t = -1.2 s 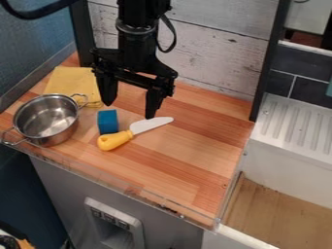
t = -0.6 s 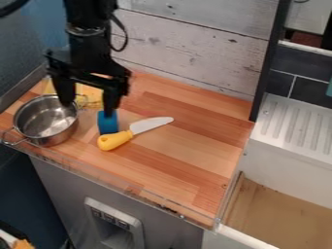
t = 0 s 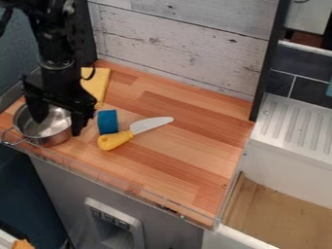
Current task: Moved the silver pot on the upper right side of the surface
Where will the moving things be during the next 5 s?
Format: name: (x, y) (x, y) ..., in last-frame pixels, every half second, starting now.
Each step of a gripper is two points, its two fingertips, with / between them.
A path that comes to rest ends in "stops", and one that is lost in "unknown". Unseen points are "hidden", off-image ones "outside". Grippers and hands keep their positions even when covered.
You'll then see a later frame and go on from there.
silver pot: (46, 120) (46, 121) (47, 123) (43, 121) (39, 119) (38, 113) (57, 95) (103, 89) (172, 97) (191, 109) (194, 108)
black robot gripper: (39, 123)/(76, 136) (38, 138)/(72, 151) (40, 137)/(72, 150) (49, 132)/(67, 141) (54, 127)/(62, 132) (53, 118)/(60, 122) (74, 101)/(82, 106) (120, 98)/(127, 104) (187, 108)/(192, 116) (203, 118)/(209, 127) (202, 106)/(212, 122)

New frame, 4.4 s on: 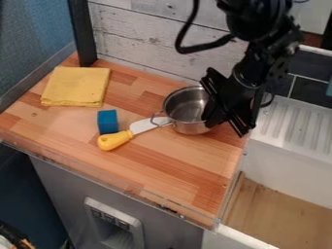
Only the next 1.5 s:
silver pot: (191, 110) (193, 109) (196, 107) (198, 106)
black robot gripper: (203, 120)/(208, 127) (203, 109)/(212, 123) (202, 97)/(215, 119) (201, 85)/(219, 115)

